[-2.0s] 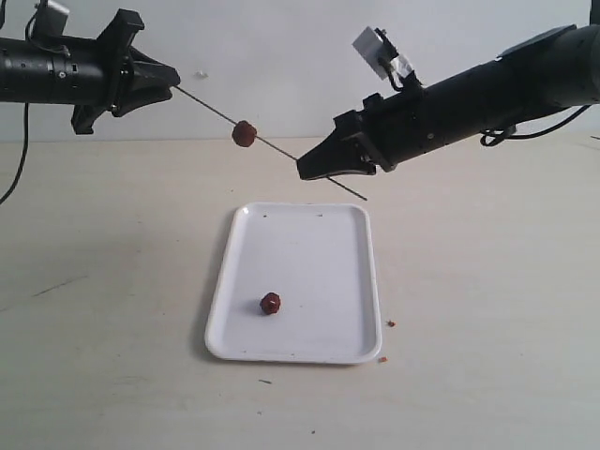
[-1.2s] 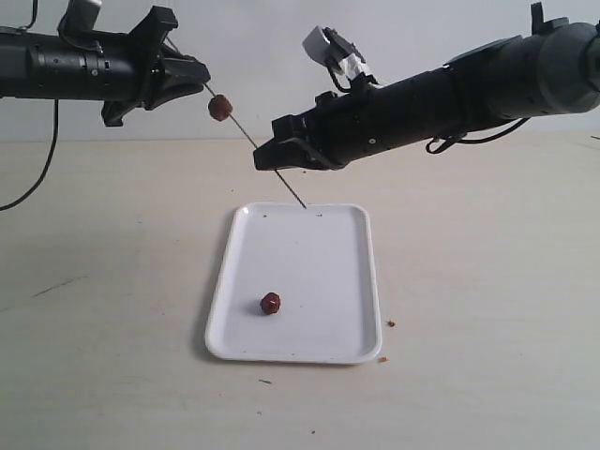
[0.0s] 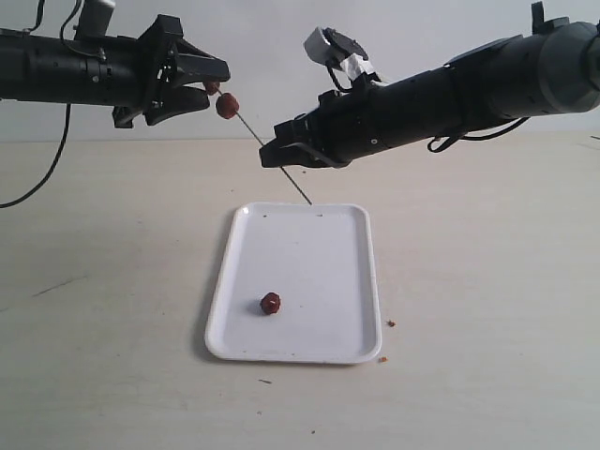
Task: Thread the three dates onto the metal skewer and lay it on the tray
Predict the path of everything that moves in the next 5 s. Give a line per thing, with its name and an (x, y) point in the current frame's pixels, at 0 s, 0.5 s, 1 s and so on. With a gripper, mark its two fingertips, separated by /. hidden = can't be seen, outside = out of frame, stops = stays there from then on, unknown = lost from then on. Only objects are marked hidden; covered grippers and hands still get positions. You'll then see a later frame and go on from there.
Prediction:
thin metal skewer: (238, 113) (238, 112) (273, 80) (370, 96) (408, 101) (402, 97) (395, 96) (394, 97) (394, 97) (394, 98) (388, 101)
dark red date: (227, 106) (227, 104) (254, 63) (350, 85) (388, 93) (383, 88) (376, 87) (376, 88) (375, 88) (375, 88) (368, 93)
dark red date: (211, 83) (209, 81) (236, 37) (332, 66) (370, 76) (365, 71) (359, 69) (358, 70) (357, 70) (357, 70) (347, 75)
robot's left gripper: (213, 102)/(235, 73) (183, 96)/(202, 65) (168, 117)/(189, 93) (241, 209)/(262, 226) (285, 245)/(307, 284) (252, 292)/(297, 303) (255, 318)/(302, 322) (264, 314)/(295, 317) (264, 311)/(292, 315) (267, 311)/(287, 314) (259, 268)/(279, 273)
robot's right gripper: (261, 158)/(262, 158) (261, 157)/(262, 157) (294, 115)/(295, 115) (426, 130)/(428, 130) (431, 133)/(432, 133) (424, 130)/(426, 130) (414, 128)/(415, 128) stops

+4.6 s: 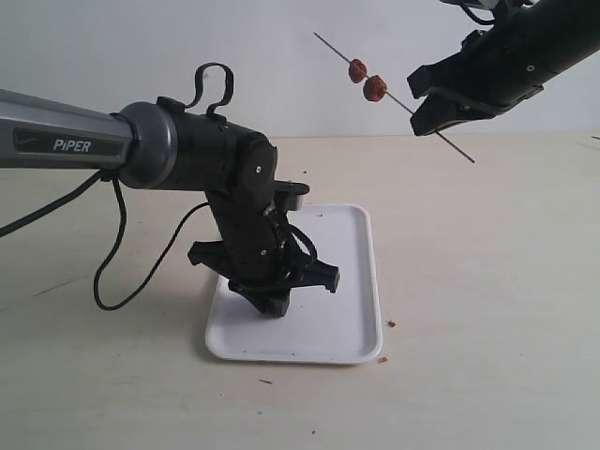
thin metal skewer: (394, 98) (386, 101) (329, 199) (312, 176) (296, 154) (305, 119) (290, 112) (232, 138) (199, 156) (189, 157) (191, 145)
dark red date: (375, 88) (366, 94) (333, 203) (318, 181) (304, 159) (305, 119) (280, 105) (222, 128) (189, 144) (180, 145) (181, 132)
dark red date: (357, 70) (345, 76) (299, 201) (284, 178) (270, 155) (274, 109) (256, 87) (202, 104) (172, 118) (162, 118) (164, 106)
robot's left gripper: (267, 311)/(287, 314) (247, 241)/(268, 244) (156, 166)/(167, 159) (152, 167)/(164, 160) (152, 168)/(164, 160) (156, 163)/(168, 154) (185, 62)/(195, 49) (145, 51)/(157, 38) (136, 54)/(147, 38) stops
robot's right gripper: (413, 129)/(414, 129) (412, 134)/(414, 133) (400, 204)/(400, 202) (372, 164)/(372, 163) (362, 167)/(362, 166) (362, 132)/(362, 131) (345, 179)/(346, 180) (227, 179)/(228, 180) (204, 196)/(205, 197) (198, 201)/(199, 202) (198, 178)/(199, 178)

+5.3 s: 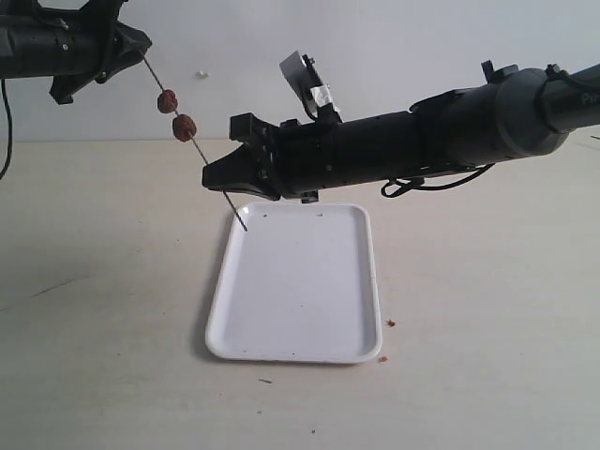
thin metal skewer: (193, 140) (195, 142) (197, 147) (197, 147) (199, 145) (200, 143) (204, 144) (208, 142) (206, 126) (201, 104) (203, 100)
dark red date: (184, 127) (186, 131) (188, 136) (189, 135) (189, 132) (190, 129) (194, 128) (199, 127) (197, 113) (194, 94) (195, 89)
dark red date: (167, 101) (169, 105) (172, 111) (173, 109) (174, 106) (175, 103) (179, 101) (185, 99) (183, 86) (180, 70) (183, 72)
robot's left gripper: (140, 54)/(150, 38) (140, 54)/(150, 38) (134, 54)/(144, 37) (136, 54)/(146, 37) (144, 55)/(154, 39) (143, 55)/(153, 39) (167, 56)/(177, 40) (169, 58)/(179, 43) (171, 60)/(182, 45) (181, 63)/(193, 49) (187, 64)/(199, 49)
robot's right gripper: (202, 178)/(203, 179) (203, 179)/(204, 179) (206, 185)/(207, 186) (202, 185)/(203, 186) (200, 182)/(201, 183) (203, 181)/(204, 182) (206, 180)/(207, 180) (216, 176)/(217, 177) (214, 156)/(215, 157) (208, 134)/(209, 134) (208, 130)/(210, 131)

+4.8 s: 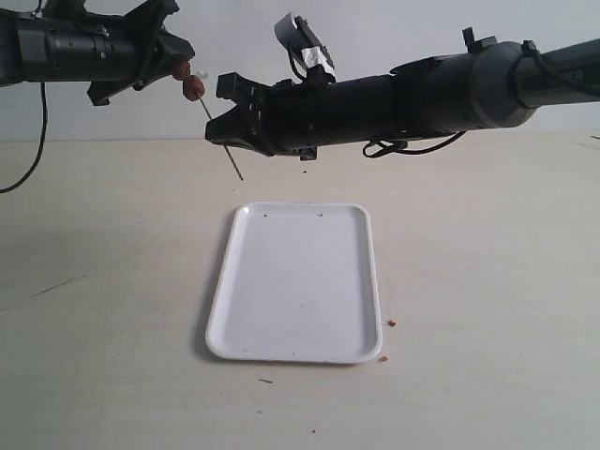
thin metal skewer: (201, 98) (207, 104) (215, 112) (252, 114) (324, 177) (313, 212) (302, 247) (292, 282) stops
dark red date: (193, 88) (200, 94) (208, 101) (245, 113) (313, 166) (308, 198) (302, 231) (296, 263) stops
dark red date: (181, 69) (189, 78) (198, 88) (232, 99) (306, 156) (302, 187) (298, 218) (294, 249) stops
dark red date: hidden hidden (192, 70) (217, 85) (298, 142) hidden hidden hidden hidden (296, 238) (296, 238)
robot's left gripper: (184, 64)/(196, 49) (187, 66)/(202, 47) (156, 64)/(177, 31) (135, 69)/(149, 40) (162, 85)/(162, 85) (166, 149)/(166, 149) (162, 141)/(162, 141) (110, 122)/(111, 122) outside outside outside
robot's right gripper: (208, 131)/(209, 131) (210, 129)/(211, 130) (220, 144)/(221, 144) (286, 151)/(288, 150) (338, 212)/(339, 212) (299, 295)/(300, 296) (276, 287)/(325, 310) (272, 226)/(324, 235) (452, 40)/(453, 40) outside outside

